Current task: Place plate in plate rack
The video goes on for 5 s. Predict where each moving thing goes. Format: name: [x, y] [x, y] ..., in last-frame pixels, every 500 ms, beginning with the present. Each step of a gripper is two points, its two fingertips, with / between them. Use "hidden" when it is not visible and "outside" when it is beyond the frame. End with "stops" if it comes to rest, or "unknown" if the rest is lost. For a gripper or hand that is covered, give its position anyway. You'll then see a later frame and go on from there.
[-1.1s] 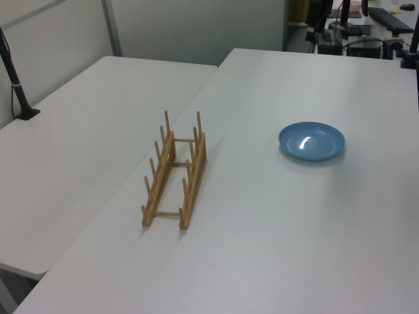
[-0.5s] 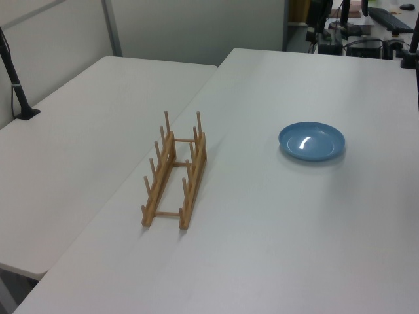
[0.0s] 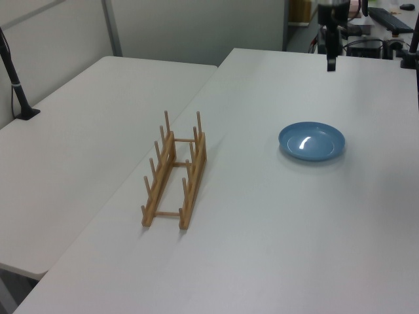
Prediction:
blue plate: [312, 141] [312, 141] [312, 141] [311, 141] [303, 131] [290, 115] [280, 89] [246, 65] [201, 62] [176, 63] [170, 80]
gripper: [331, 60]/[331, 71] [328, 93]/[326, 105] [321, 115]/[317, 127] [321, 126]/[316, 136] [314, 129]/[313, 131] [302, 92]/[301, 93] [294, 68]/[293, 69] [265, 39]/[264, 40] [226, 45]/[224, 46] [206, 54]/[204, 55] [201, 68]/[199, 69]

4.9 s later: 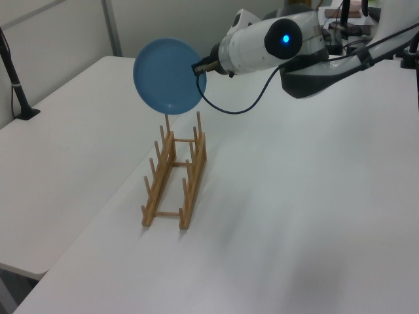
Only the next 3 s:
blue plate: [170, 77] [173, 91] [177, 98] [179, 107] [180, 116] stops
gripper: [201, 65]/[199, 66] [204, 80]/[202, 81] [207, 88]/[205, 89] [208, 96]/[206, 97] [219, 87]/[196, 98] [244, 62]/[214, 65] [300, 50]/[268, 53]

